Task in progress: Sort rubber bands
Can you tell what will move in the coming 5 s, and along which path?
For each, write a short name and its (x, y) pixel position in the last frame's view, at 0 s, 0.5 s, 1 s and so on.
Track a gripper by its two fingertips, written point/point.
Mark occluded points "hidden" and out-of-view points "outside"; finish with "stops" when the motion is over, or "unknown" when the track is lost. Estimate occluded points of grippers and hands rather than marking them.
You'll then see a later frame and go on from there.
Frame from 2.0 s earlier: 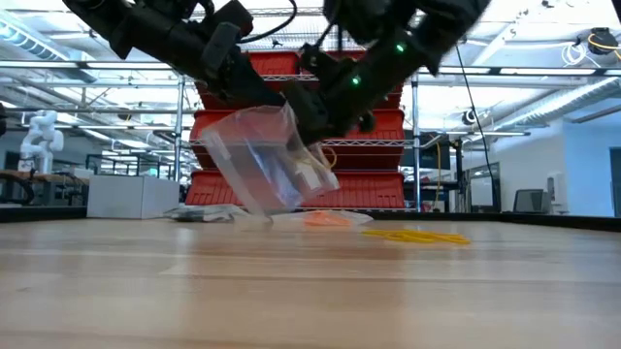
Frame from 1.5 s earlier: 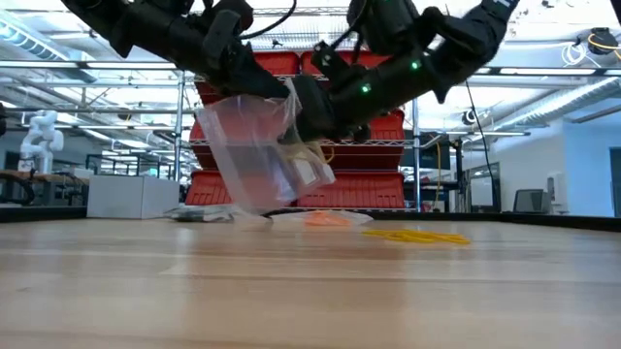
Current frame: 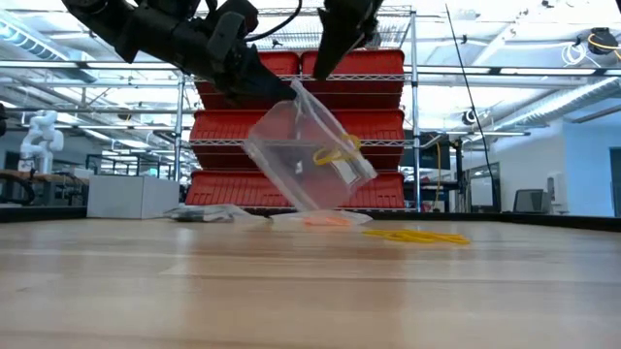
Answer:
clear zip bag with white label: (309, 149) (311, 149) (311, 149) (310, 145) (316, 128) (323, 111) (330, 93) (326, 98) (321, 103) (319, 104) (325, 102)
yellow rubber band: (336, 150) (334, 149) (334, 149) (336, 141) (336, 118) (336, 95) (336, 73) (329, 84) (326, 92) (326, 100) (333, 129)
robot's left gripper: (295, 97)/(295, 97) (295, 97)/(295, 97) (295, 97)/(295, 97) (296, 90)/(296, 90) (291, 70)/(291, 70) (292, 50)/(292, 50) (298, 33)/(298, 33) (298, 34)/(298, 34) (297, 42)/(297, 42) stops
robot's right gripper: (315, 79)/(319, 80) (374, 76)/(376, 77) (373, 137)/(377, 140) (362, 176)/(369, 176) (349, 129)/(349, 129) (366, 79)/(366, 79) (383, 48)/(383, 48) (380, 47)/(383, 53) (389, 86)/(393, 94) (362, 117)/(365, 119) (364, 84)/(364, 84)

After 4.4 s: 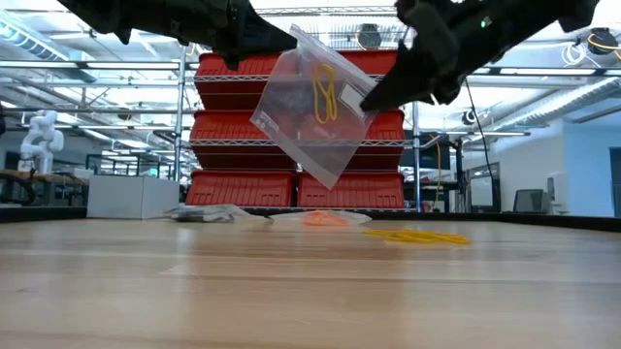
clear zip bag with white label: (318, 105) (323, 99) (332, 112) (326, 123) (309, 129) (308, 131) stops
yellow rubber band: (324, 94) (332, 124) (339, 148) (324, 164) (292, 168) (288, 171) (288, 171) (288, 171) stops
yellow rubber band: (415, 236) (415, 236) (415, 236) (415, 236) (415, 236) (415, 235) (412, 207) (413, 175) (447, 184) (481, 193) (482, 216)
robot's left gripper: (296, 44)/(296, 44) (296, 44)/(296, 44) (301, 56)/(301, 56) (295, 72)/(295, 72) (290, 71)/(290, 71) stops
robot's right gripper: (363, 105)/(369, 109) (365, 91)/(365, 91) (371, 77)/(371, 77) (395, 104)/(397, 106) (445, 179)/(442, 184) (445, 243)/(445, 240) (428, 176)/(428, 176) (399, 75)/(399, 75) (508, 80)/(508, 80) (515, 114)/(515, 114) (462, 195)/(462, 195)

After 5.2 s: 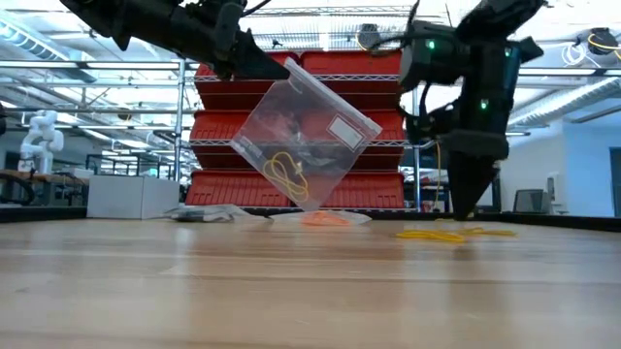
clear zip bag with white label: (306, 135) (304, 137) (304, 137) (304, 137) (304, 136) (305, 135) (307, 134) (309, 133) (311, 131) (311, 128) (291, 126)
yellow rubber band: (286, 176) (284, 179) (284, 179) (284, 179) (285, 179) (286, 179) (287, 178) (288, 176) (290, 174) (291, 170) (269, 160)
yellow rubber band: (474, 229) (472, 231) (472, 232) (458, 224) (409, 182) (362, 127) (354, 97) (345, 67) (340, 60) (342, 85) (333, 106)
robot's right gripper: (457, 217)/(457, 217) (466, 227)/(468, 225) (468, 240)/(473, 236) (460, 234)/(460, 234) (406, 163)/(406, 163) (359, 59)/(359, 59) (343, 14)/(343, 14) (340, 9)/(340, 9) (333, 12)/(333, 12) (332, 49)/(332, 49) (328, 80)/(328, 80)

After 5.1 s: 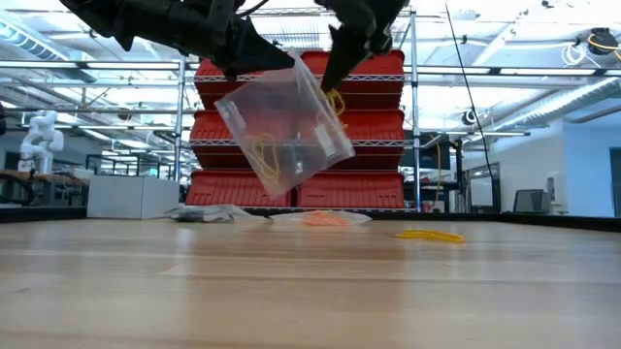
clear zip bag with white label: (285, 126) (297, 130) (296, 131) (294, 133) (298, 135) (298, 134) (296, 133) (299, 132) (302, 131) (319, 125) (313, 128)
yellow rubber band: (264, 158) (282, 170) (280, 170) (278, 172) (281, 176) (281, 176) (279, 175) (277, 174) (282, 173) (314, 167) (299, 171)
yellow rubber band: (331, 110) (343, 104) (338, 102) (334, 106) (326, 94) (323, 93) (323, 105) (324, 115) (324, 112) (340, 100) (337, 112)
robot's right gripper: (326, 87)/(326, 87) (332, 80)/(332, 80) (330, 71)/(330, 71) (324, 88)/(324, 88) (316, 71)/(316, 71) (314, 59)/(314, 59) (325, 82)/(325, 82) (316, 88)/(316, 88) (316, 92)/(319, 93) (340, 90)/(343, 92) (348, 52)/(352, 60)

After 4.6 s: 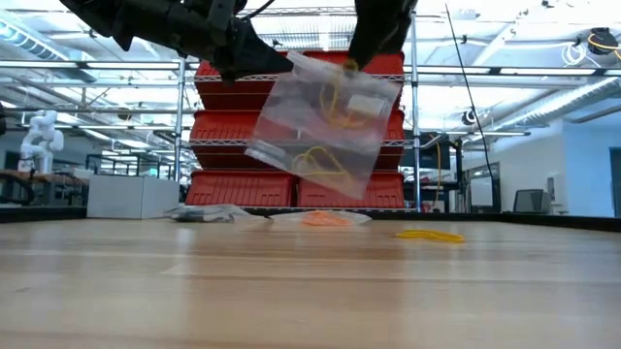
clear zip bag with white label: (323, 124) (310, 129) (307, 132) (305, 130) (306, 124) (309, 120) (315, 104) (333, 47) (342, 74) (327, 93) (312, 111)
yellow rubber band: (321, 166) (293, 173) (289, 176) (285, 174) (287, 168) (290, 163) (311, 143) (355, 72) (365, 110) (331, 135) (298, 160)
yellow rubber band: (344, 97) (336, 116) (333, 120) (330, 118) (331, 109) (333, 102) (334, 88) (347, 27) (351, 54) (335, 96) (318, 138)
robot's left gripper: (292, 68)/(292, 68) (292, 67)/(292, 67) (290, 73)/(290, 73) (289, 68)/(289, 68) (289, 61)/(289, 61) (290, 58)/(290, 58) (292, 50)/(292, 50) (290, 42)/(290, 42) (296, 27)/(296, 27) (301, 46)/(301, 46) (295, 45)/(295, 45)
robot's right gripper: (346, 76)/(348, 80) (355, 49)/(358, 58) (410, 101)/(409, 105) (433, 154)/(433, 154) (384, 129)/(386, 131) (374, 111)/(380, 118) (362, 106)/(362, 106) (370, 49)/(370, 49) (383, 46)/(383, 46) (391, 53)/(391, 53) (447, 99)/(444, 106)

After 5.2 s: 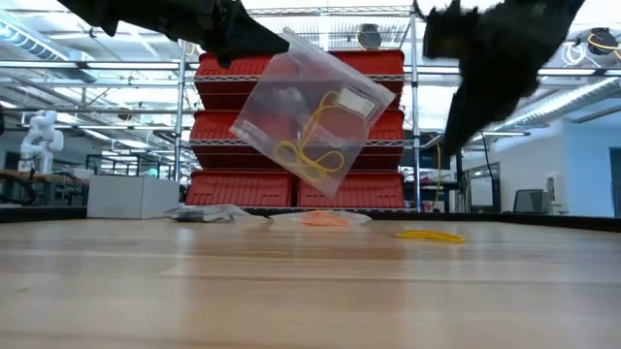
clear zip bag with white label: (312, 112) (305, 122) (303, 122) (302, 131) (302, 131) (290, 130) (281, 129) (285, 131) (281, 132) (286, 130) (292, 139)
yellow rubber band: (299, 161) (287, 170) (285, 170) (282, 176) (281, 177) (272, 173) (266, 170) (278, 178) (264, 174) (269, 172) (276, 184)
yellow rubber band: (320, 135) (310, 145) (308, 145) (306, 154) (306, 153) (297, 153) (291, 154) (297, 161) (291, 164) (293, 166) (293, 170)
yellow rubber band: (430, 236) (430, 236) (430, 237) (417, 188) (341, 74) (333, 92) (326, 105) (323, 95) (318, 98) (310, 131) (313, 154)
robot's left gripper: (288, 47)/(288, 47) (286, 56)/(286, 56) (286, 55)/(286, 55) (285, 65)/(285, 65) stops
robot's right gripper: (446, 142)/(444, 149) (414, 239)/(425, 231) (420, 251)/(421, 249) (410, 179)/(410, 179) (336, 57)/(336, 57) (322, 80)/(322, 80) (314, 91)/(314, 91) (311, 87)/(311, 87) (301, 83)/(301, 83) (295, 85)/(299, 94) (360, 38)/(362, 56)

